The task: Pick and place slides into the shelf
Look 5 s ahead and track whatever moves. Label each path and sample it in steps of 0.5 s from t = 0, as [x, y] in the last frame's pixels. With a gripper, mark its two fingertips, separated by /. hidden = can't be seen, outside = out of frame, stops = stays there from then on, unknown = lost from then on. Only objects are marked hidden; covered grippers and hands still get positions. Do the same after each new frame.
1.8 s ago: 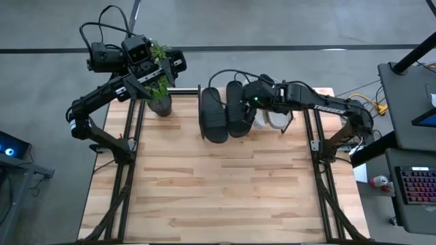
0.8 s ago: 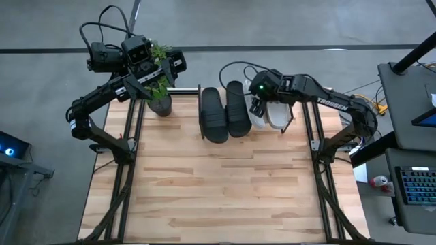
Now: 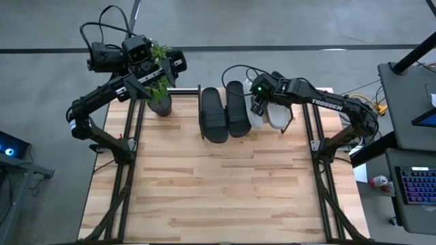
black slide: [214, 115] [219, 116] [223, 115] stops
black slide: [238, 109] [243, 110] [247, 109] stops
white slide: [254, 103] [261, 104] stops
robot's left gripper: [173, 86]/[152, 97] [175, 86]/[155, 97] [177, 86]/[156, 97] [174, 86]/[153, 97] [173, 91]/[152, 101] [175, 83]/[156, 93] [173, 74]/[160, 83] [179, 84]/[178, 85] [182, 85]/[182, 85] [183, 90]/[183, 90] [183, 93]/[183, 93]
robot's right gripper: [258, 95]/[261, 91] [267, 93]/[267, 93] [271, 93]/[271, 93] [267, 97]/[268, 96] [267, 96]/[270, 90] [263, 88]/[270, 80] [245, 82]/[245, 79] [247, 81]/[247, 81] [274, 89]/[274, 89] [292, 98]/[292, 98] [316, 107]/[316, 107]

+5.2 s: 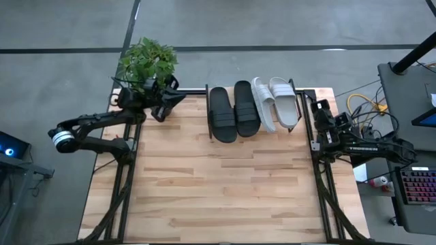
white slide: [264, 104] [264, 104] [264, 104] [264, 104] [264, 104] [264, 104] [264, 104] [264, 104] [263, 105] [262, 108] [262, 114]
white slide: [284, 103] [284, 103] [284, 103] [284, 103] [284, 103] [284, 103] [284, 103] [284, 103] [284, 104] [284, 111] [287, 126]
robot's left gripper: [185, 95]/[185, 95] [186, 101]/[186, 101] [177, 110]/[177, 110] [168, 121]/[168, 121] [173, 119]/[173, 119] [174, 115]/[174, 115] [179, 126]/[179, 126] [178, 131]/[178, 131] [180, 134]/[180, 134] [180, 135]/[180, 135] [180, 137]/[180, 137]
robot's right gripper: [319, 108]/[319, 108] [307, 111]/[307, 111] [303, 111]/[303, 111] [300, 110]/[300, 110] [297, 110]/[297, 110] [289, 111]/[289, 111] [287, 113]/[287, 113] [286, 117]/[286, 117] [271, 129]/[271, 129] [272, 140]/[272, 140] [268, 145]/[268, 145]

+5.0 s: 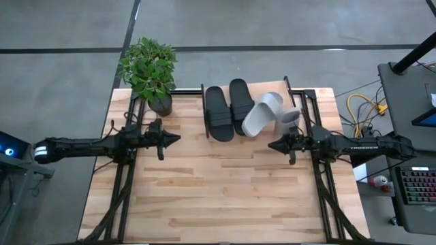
robot's left gripper: [180, 137]/[180, 137] [181, 138]/[181, 138] [181, 141]/[181, 141] [181, 142]/[181, 142] [182, 144]/[182, 144] [183, 147]/[183, 147] [183, 151]/[183, 151] [181, 154]/[181, 154] [184, 152]/[184, 152] stops

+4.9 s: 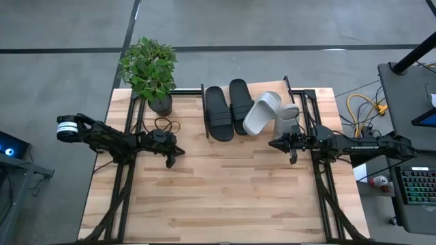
robot's left gripper: [185, 153]/[185, 153] [191, 151]/[191, 151] [188, 148]/[188, 148] [180, 136]/[180, 136] [176, 131]/[176, 131] [174, 129]/[174, 129] [173, 130]/[173, 130] [172, 129]/[172, 129] [173, 133]/[173, 133] stops

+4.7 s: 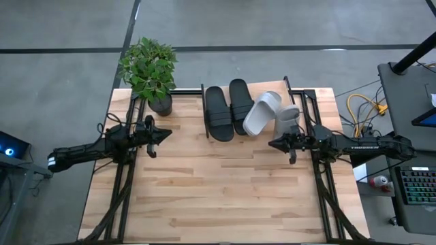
white slide: [262, 114] [263, 120] [263, 126] [263, 126] [262, 126] [262, 126] [262, 126] [262, 126] [263, 127] [255, 138] [238, 159]
robot's left gripper: [173, 133]/[173, 133] [174, 133]/[174, 133] [174, 134]/[174, 134] [174, 134]/[174, 134] [174, 134]/[174, 134] [174, 134]/[174, 134] [174, 134]/[174, 134] [174, 134]/[174, 134] [174, 133]/[174, 133] [170, 129]/[170, 129] [167, 123]/[167, 123]
robot's right gripper: [268, 143]/[268, 143] [270, 146]/[270, 146] [269, 144]/[269, 144] [269, 144]/[269, 144] [269, 144]/[269, 144] [269, 144]/[269, 144] [269, 144]/[269, 144] [269, 144]/[269, 144] [270, 143]/[270, 143] [273, 138]/[273, 138] [276, 136]/[276, 136]

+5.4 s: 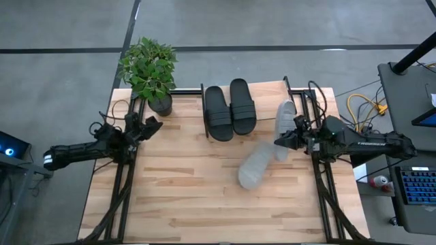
white slide: [285, 130] [288, 127] [287, 130] [286, 132] [290, 138] [303, 151] [315, 156] [317, 157] [319, 157] [325, 159] [329, 162]
robot's left gripper: [166, 125]/[166, 125] [176, 120]/[175, 121] [194, 120]/[189, 123] [193, 118]/[188, 122] [194, 119]/[189, 123] [195, 121]/[190, 125] [195, 122]/[190, 127] [197, 127]/[192, 132] stops
robot's right gripper: [274, 141]/[274, 141] [276, 142]/[274, 139] [279, 154]/[273, 152] [288, 158]/[281, 157] [282, 159]/[278, 161] [289, 146]/[288, 155] [288, 154]/[292, 163] [286, 165]/[293, 172] [290, 172]/[297, 178] [293, 175]/[300, 181] [311, 195]/[318, 196]

